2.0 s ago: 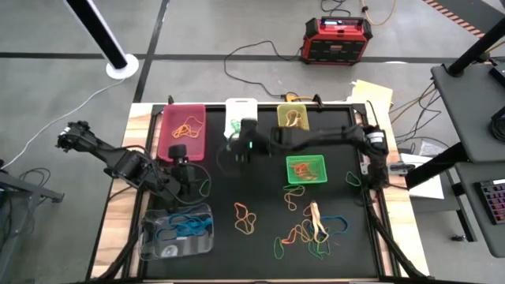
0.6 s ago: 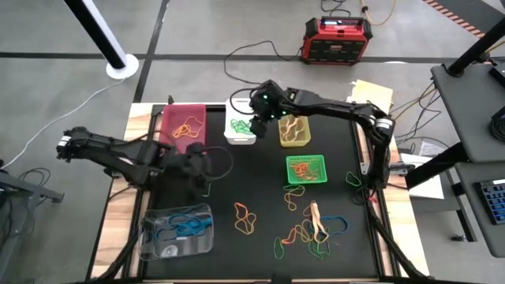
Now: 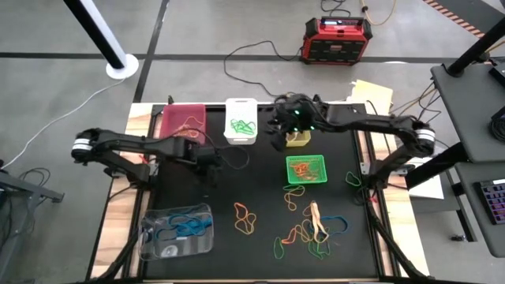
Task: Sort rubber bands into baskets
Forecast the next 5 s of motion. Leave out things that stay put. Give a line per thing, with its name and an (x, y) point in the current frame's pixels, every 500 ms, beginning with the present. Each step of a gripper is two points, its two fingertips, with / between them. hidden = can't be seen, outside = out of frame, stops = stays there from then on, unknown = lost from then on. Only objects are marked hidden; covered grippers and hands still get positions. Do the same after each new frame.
green rubber band: (204, 188) hidden hidden hidden (205, 185) (205, 181) hidden (245, 126) stops
left gripper: (212, 175)/(201, 185) (208, 178)/(201, 183) (208, 179)/(203, 183) (207, 180)/(204, 183) (207, 180)/(205, 182) (212, 167)/(210, 169) (229, 135)/(227, 137) (243, 120)/(238, 122) (249, 117)/(237, 123) (236, 115)/(235, 125) (223, 129)/(224, 140)
right gripper: (264, 132)/(267, 121) (267, 136)/(270, 125) (266, 135)/(269, 125) (266, 135)/(269, 125) (265, 135)/(268, 125) (265, 135)/(268, 125) (265, 135)/(268, 125) (265, 135)/(268, 125) (267, 137)/(269, 126) (281, 172)/(280, 161) (294, 208)/(291, 199)

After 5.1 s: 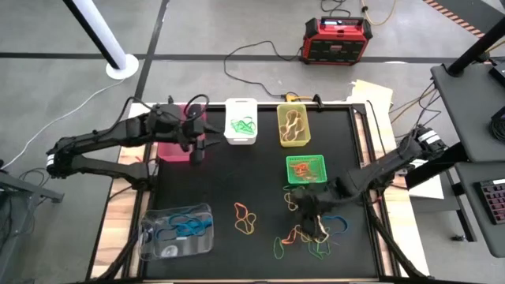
yellow rubber band: (304, 231) hidden hidden hidden (275, 195) (253, 179) (242, 169) (239, 166) (238, 162) hidden hidden
left gripper: (222, 131)/(222, 142) (222, 134)/(222, 145) (223, 138)/(223, 148) (227, 139)/(227, 149) (232, 152)/(230, 162) (236, 160)/(233, 173) (241, 160)/(235, 174) (241, 162)/(237, 168) (237, 158)/(236, 160) (215, 143)/(214, 145) (191, 132)/(189, 134)
right gripper: (295, 213)/(292, 204) (299, 222)/(296, 216) (301, 228)/(299, 225) (295, 218)/(294, 215) (279, 198)/(279, 196) (258, 182)/(258, 180) (247, 171)/(247, 169) (244, 169)/(244, 166) (248, 171)/(247, 164) (251, 173)/(250, 162) (252, 174)/(250, 162)

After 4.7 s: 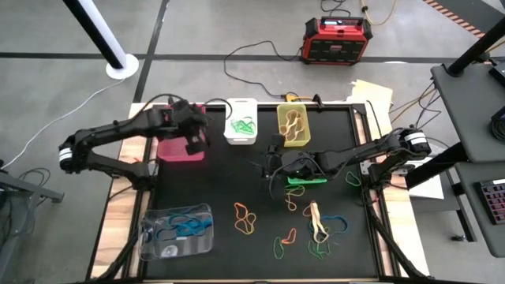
left gripper: (201, 134)/(200, 136) (185, 131)/(182, 133) (193, 129)/(179, 136) (207, 140)/(198, 150) (218, 153)/(211, 164) (223, 156)/(219, 168) (225, 156)/(221, 168) (229, 154)/(226, 166) (232, 152)/(231, 164) stops
right gripper: (252, 174)/(250, 162) (252, 174)/(250, 163) (253, 174)/(252, 163) (270, 186)/(267, 176) (291, 203)/(288, 195) (307, 213)/(304, 208) (303, 210)/(302, 207) (288, 197)/(288, 194) (278, 182)/(278, 179) (288, 169)/(287, 165) (297, 176)/(294, 168)

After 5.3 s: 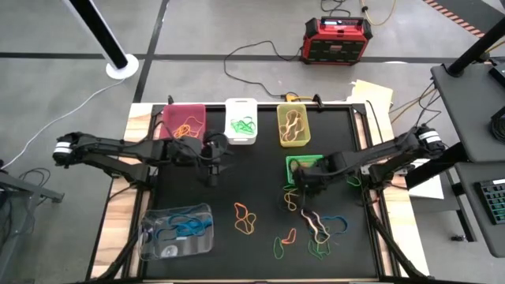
beige rubber band: (316, 224) (316, 224) (313, 216) (300, 177) (288, 138) (291, 129) stops
blue rubber band: (329, 225) (329, 225) (329, 225) (329, 225) (329, 225) (329, 225) (329, 225) (329, 225) (329, 225) (329, 225) (316, 215)
right gripper: (298, 185)/(296, 175) (304, 199)/(302, 194) (307, 205)/(304, 202) (297, 172)/(296, 169) (289, 139)/(289, 136) (290, 126)/(290, 124) (295, 130)/(291, 124) (299, 145)/(295, 136) (305, 188)/(301, 178) (313, 219)/(309, 212) (306, 213)/(302, 208)

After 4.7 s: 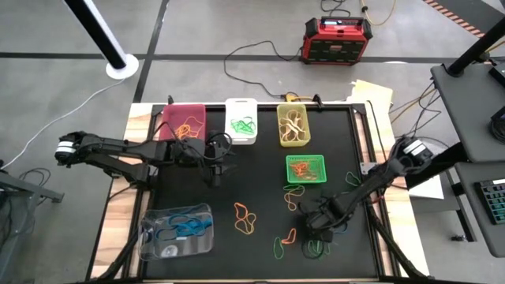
blue rubber band: (329, 225) (307, 208) (285, 192) (267, 182) (254, 180) (236, 190) (214, 208) (192, 225) (189, 232) (189, 236) (190, 240)
left gripper: (238, 155)/(237, 166) (243, 161)/(242, 173) (248, 168)/(246, 180) (251, 172)/(248, 184) (250, 173)/(245, 183) (235, 185)/(230, 193) (211, 205)/(208, 211) (188, 225)/(185, 228) (188, 227)/(183, 232) (194, 224)/(185, 234) (200, 217)/(189, 231)
right gripper: (316, 224)/(312, 219) (299, 206)/(296, 202) (282, 188)/(281, 185) (265, 176)/(265, 173) (251, 173)/(251, 170) (247, 173)/(247, 167) (251, 174)/(252, 165) (256, 175)/(256, 162) (258, 177)/(258, 164) (260, 178)/(259, 167) (261, 183)/(260, 172)

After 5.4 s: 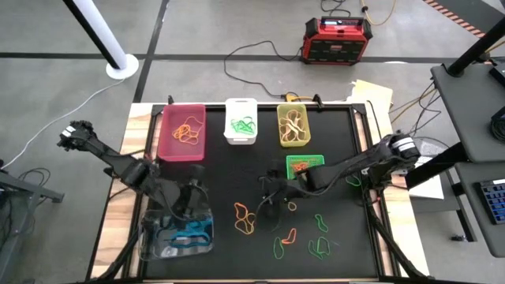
orange rubber band: (241, 211) (241, 211) (241, 211) (241, 211) hidden hidden (297, 167) hidden hidden hidden (297, 167)
left gripper: (206, 200)/(198, 215) (213, 185)/(210, 199) (212, 184)/(210, 198) (212, 184)/(210, 198) (211, 181)/(210, 195) (214, 179)/(212, 193) (217, 176)/(216, 189) (218, 174)/(217, 187) (217, 172)/(217, 185) stops
right gripper: (258, 196)/(256, 185) (244, 210)/(241, 200) (242, 213)/(239, 206) (241, 211)/(239, 208) (243, 204)/(242, 201) (279, 175)/(278, 173) (293, 172)/(291, 166) (289, 173)/(286, 164) (284, 182)/(279, 173) (285, 195)/(278, 187) (287, 200)/(282, 193)

